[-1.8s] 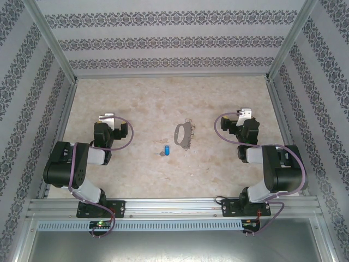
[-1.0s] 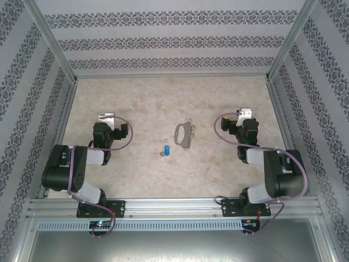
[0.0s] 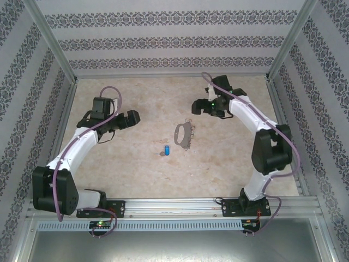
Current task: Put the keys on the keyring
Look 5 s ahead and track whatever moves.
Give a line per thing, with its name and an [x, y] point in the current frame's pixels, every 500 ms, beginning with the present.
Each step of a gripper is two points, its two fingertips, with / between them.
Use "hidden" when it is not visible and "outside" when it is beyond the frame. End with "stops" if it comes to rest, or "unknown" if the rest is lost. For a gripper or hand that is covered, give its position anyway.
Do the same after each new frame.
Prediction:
metal plate with keyrings: [184, 135] [184, 135] [184, 135] [184, 135] [183, 136] [182, 136] [182, 137] [178, 119] [175, 119] [169, 127] [162, 118]
robot's left gripper: [121, 123]/[137, 118] [133, 126]/[149, 120] [134, 127]/[149, 121] [134, 127]/[149, 121] [134, 128]/[149, 121] [134, 128]/[149, 121] [135, 127]/[149, 121] [138, 117]/[152, 114] [137, 104]/[149, 113] [147, 97]/[153, 113] [149, 102]/[152, 111]
robot's right gripper: [195, 111]/[211, 114] [186, 114]/[195, 114] [183, 115]/[191, 116] [182, 119]/[189, 120] [183, 122]/[188, 121] [185, 123]/[187, 123] [185, 122]/[186, 122] [181, 113]/[181, 113] [176, 106]/[176, 106] [167, 104]/[167, 103] [161, 105]/[161, 104]

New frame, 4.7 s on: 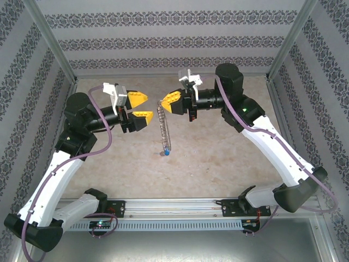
metal plate with keyrings: [165, 127] [160, 111] [158, 116] [158, 115] [158, 116] [158, 117] [158, 118] [160, 114] [163, 112] [163, 118] [164, 123]
robot's left gripper: [148, 99]/[153, 113] [151, 102]/[153, 111] [155, 104]/[156, 109] [155, 105]/[155, 105] [156, 105]/[156, 105] [157, 105]/[157, 105] [158, 107]/[158, 107] [158, 104]/[158, 104] [158, 101]/[158, 101] [158, 101]/[158, 101] [154, 101]/[157, 111]
robot's right gripper: [163, 104]/[163, 104] [159, 106]/[159, 105] [158, 107]/[158, 107] [156, 106]/[156, 105] [158, 108]/[157, 102] [176, 106]/[176, 99] [168, 107]/[168, 100] [166, 108]/[166, 102] [163, 106]/[163, 101] [160, 103]/[160, 102] [163, 105]/[163, 104]

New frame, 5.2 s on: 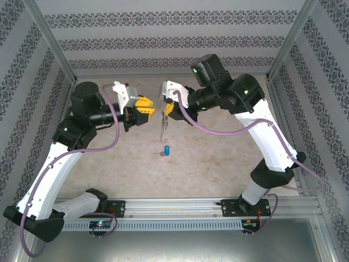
metal plate with keyrings: [164, 126] [165, 129] [166, 132] [167, 135] [167, 127] [168, 124] [166, 123] [165, 121] [163, 118] [168, 122] [168, 123]
robot's left gripper: [153, 105]/[155, 111] [158, 109]/[159, 116] [161, 112]/[162, 118] [164, 117]/[164, 117] [164, 118]/[164, 118] [162, 106]/[162, 106] [161, 104]/[161, 104] [161, 105]/[161, 105] [162, 104]/[162, 104] [162, 105]/[162, 105] [160, 102]/[161, 108]
robot's right gripper: [166, 114]/[166, 113] [168, 116]/[168, 116] [165, 116]/[165, 115] [166, 117]/[166, 116] [170, 121]/[171, 115] [172, 114]/[173, 109] [167, 105]/[168, 101] [166, 106]/[167, 100] [165, 107]/[166, 101] [166, 105]/[166, 104] [167, 104]/[167, 104]

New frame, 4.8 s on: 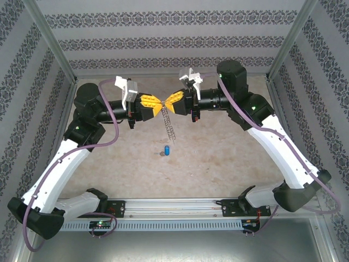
metal plate with keyrings: [168, 123] [167, 123] [168, 127] [167, 127] [161, 127] [149, 129] [143, 131] [137, 133] stops
robot's left gripper: [161, 104]/[162, 106] [163, 105]/[164, 111] [165, 111]/[166, 113] [166, 114]/[166, 114] [162, 117]/[162, 117] [141, 119]/[141, 119] [130, 124]/[130, 124] [130, 124]/[130, 124] [133, 121]/[133, 121] stops
robot's right gripper: [166, 105]/[166, 104] [168, 109]/[168, 108] [168, 111]/[168, 110] [167, 112]/[167, 112] [169, 119]/[176, 97] [180, 118]/[197, 110] [162, 147]/[172, 144] [160, 150]/[169, 147] [161, 153]/[169, 150] [161, 153]/[166, 151] [165, 154]/[165, 154]

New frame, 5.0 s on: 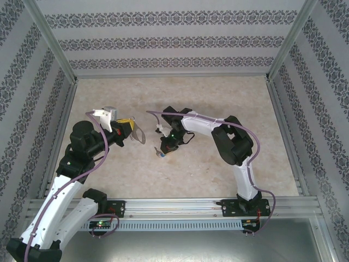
key with blue tag: [160, 153] [183, 146] [181, 157] [179, 156] [179, 156] [179, 156] [179, 156] [194, 145] [186, 154] [182, 156] [182, 156]
robot's right gripper: [165, 154]/[165, 154] [184, 142]/[185, 142] [178, 157]/[181, 153] [179, 152]/[184, 149] [177, 152]/[180, 151] [179, 154]/[182, 154] [179, 155]/[180, 154] [190, 141]/[190, 141] [184, 147]/[187, 145] [184, 151]/[189, 149] [177, 151]/[181, 150]

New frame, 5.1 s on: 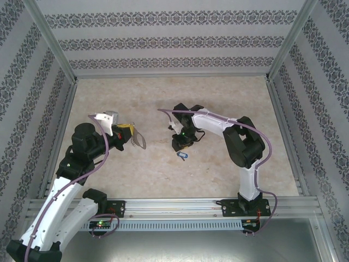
metal plate with keyrings: [138, 138] [138, 138] [138, 138] [138, 139] [139, 139] [142, 134] [148, 121] [154, 114] [156, 121] stops
key with blue tag: [182, 156] [182, 156] [182, 156] [182, 156] [179, 151] [173, 137] [170, 117] [164, 110] [162, 110] stops
robot's left gripper: [132, 127]/[132, 127] [132, 127]/[132, 127] [132, 128]/[132, 128] [133, 129]/[133, 129] [133, 129]/[133, 129] [137, 127]/[137, 127] [145, 105]/[145, 105] [149, 101]/[149, 101] [153, 108]/[153, 108] [154, 110]/[154, 110] [154, 110]/[154, 110]
robot's right gripper: [177, 151]/[181, 149] [178, 152]/[182, 151] [179, 152]/[181, 151] [178, 152]/[181, 152] [178, 151]/[179, 151] [177, 131]/[177, 130] [171, 100]/[171, 99] [167, 104]/[167, 104] [163, 103]/[163, 102] [160, 106]/[160, 105] [160, 107]/[160, 107]

